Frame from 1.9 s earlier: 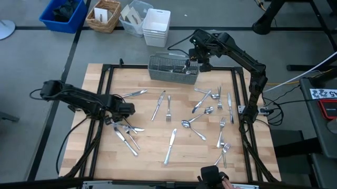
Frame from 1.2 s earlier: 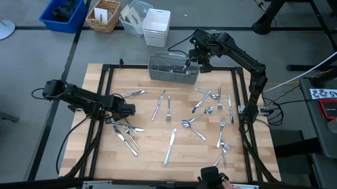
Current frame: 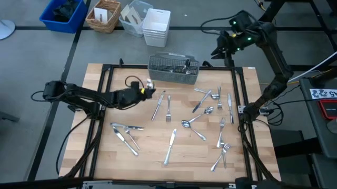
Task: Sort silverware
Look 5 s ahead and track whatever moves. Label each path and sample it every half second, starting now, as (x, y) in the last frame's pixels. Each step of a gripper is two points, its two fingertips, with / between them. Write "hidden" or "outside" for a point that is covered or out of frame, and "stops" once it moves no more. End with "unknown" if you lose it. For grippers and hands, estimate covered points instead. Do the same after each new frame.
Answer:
silver spoon: (149, 92) (163, 64) (173, 64) (182, 66) (185, 68) stops
robot's left gripper: (156, 89)/(156, 89) (170, 63)/(170, 63) (177, 55)/(177, 55) (183, 65)/(184, 66) (183, 65)/(185, 69) (180, 65)/(183, 68) (176, 84)/(177, 87) (176, 89)/(176, 93) (175, 92)/(175, 96) stops
robot's right gripper: (212, 59)/(211, 56) (208, 77)/(206, 74) (209, 88)/(207, 86) (209, 91)/(207, 89) (209, 92)/(207, 90) (210, 96)/(209, 95) (211, 94)/(213, 92) (212, 102)/(213, 100) (212, 109)/(213, 107) (212, 109)/(213, 107) (210, 110)/(210, 110)

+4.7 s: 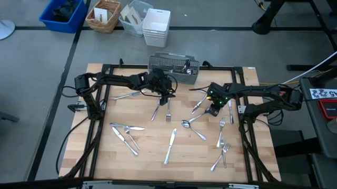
silver spoon: (200, 115) (196, 113) (194, 103) (193, 75) (191, 64) (186, 68) stops
robot's left gripper: (175, 93)/(175, 96) (175, 93)/(175, 96) (171, 92)/(171, 95) (168, 87)/(168, 91) (168, 86)/(168, 90) (168, 86)/(168, 90) (168, 87)/(168, 90) (160, 96)/(161, 99) (170, 105)/(169, 109) (172, 106)/(169, 109) (172, 108)/(168, 110)
robot's right gripper: (212, 110)/(213, 108) (208, 110)/(208, 110) (207, 98)/(207, 98) (209, 69)/(209, 69) (204, 55)/(204, 55) (196, 57)/(195, 56) (192, 62)/(191, 60) (197, 58)/(196, 54) (201, 57)/(200, 52) (203, 57)/(203, 51) (203, 58)/(204, 52)

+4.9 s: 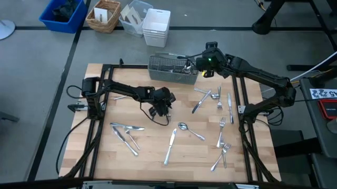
robot's right gripper: (203, 58)/(204, 52) (202, 60)/(202, 55) (202, 60)/(202, 55) (202, 60)/(202, 55) (202, 61)/(203, 55) (202, 64)/(202, 58) (202, 69)/(203, 64) stops

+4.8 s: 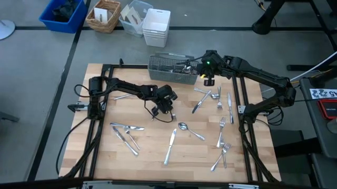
silver fork: (172, 109) (170, 109) (170, 108) (170, 99) (171, 83) (173, 67) (171, 59) (169, 66) (169, 68) stops
robot's left gripper: (173, 108)/(171, 109) (173, 109)/(171, 110) (168, 111)/(168, 111) (175, 105)/(175, 105) (182, 89)/(182, 89) (179, 63)/(179, 63) (175, 59)/(175, 59) (174, 65)/(174, 65) (173, 68)/(173, 69) (170, 64)/(171, 67) (164, 85)/(165, 87)
robot's right gripper: (202, 70)/(203, 65) (202, 72)/(202, 66) (201, 72)/(202, 67) (203, 70)/(204, 65) (210, 71)/(210, 65) (204, 82)/(204, 77) (200, 94)/(200, 89) (201, 97)/(201, 93) (201, 97)/(201, 93) (200, 102)/(199, 98) (197, 113)/(197, 109)

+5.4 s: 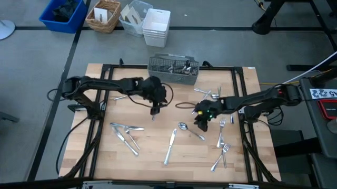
round silver soup spoon: (191, 131) (190, 131) (190, 130) (190, 128) (189, 125) (182, 112) (180, 80) (183, 59) (184, 56) stops
robot's left gripper: (167, 102)/(167, 105) (167, 107)/(167, 110) (167, 111)/(167, 114) (167, 114)/(167, 117) (165, 114)/(165, 117) (151, 103)/(151, 106) (136, 96)/(138, 99) (137, 98)/(139, 100) (137, 95)/(139, 97) (138, 90)/(141, 92) (150, 66)/(152, 68)
robot's right gripper: (194, 124)/(195, 120) (190, 127)/(191, 123) (188, 130)/(189, 126) (186, 126)/(188, 122) (186, 122)/(186, 122) (179, 113)/(179, 112) (177, 77)/(177, 76) (180, 55)/(180, 54) stops

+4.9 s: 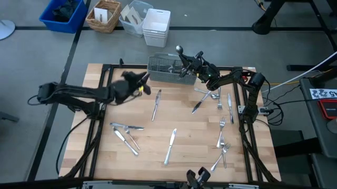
round silver soup spoon: (184, 56) (184, 56) (183, 57) (182, 57) (181, 57) (178, 57) (179, 58) (178, 65) (178, 67) (179, 67) (181, 69)
robot's left gripper: (147, 72)/(149, 73) (156, 54)/(158, 56) (171, 49)/(174, 52) (175, 48)/(177, 51) (176, 50)/(177, 51) (176, 50)/(176, 50) (177, 51)/(177, 51) (180, 62)/(180, 62) (181, 66)/(181, 67) (181, 63)/(182, 66) (182, 67)/(184, 71)
robot's right gripper: (180, 55)/(180, 54) (179, 55)/(180, 55) (179, 56)/(179, 55) (178, 57)/(178, 57) (178, 57)/(178, 57) (177, 58)/(181, 53) (180, 54)/(184, 50) (183, 54)/(187, 50) (193, 67)/(196, 62) (200, 85)/(202, 81) (207, 89)/(209, 85)

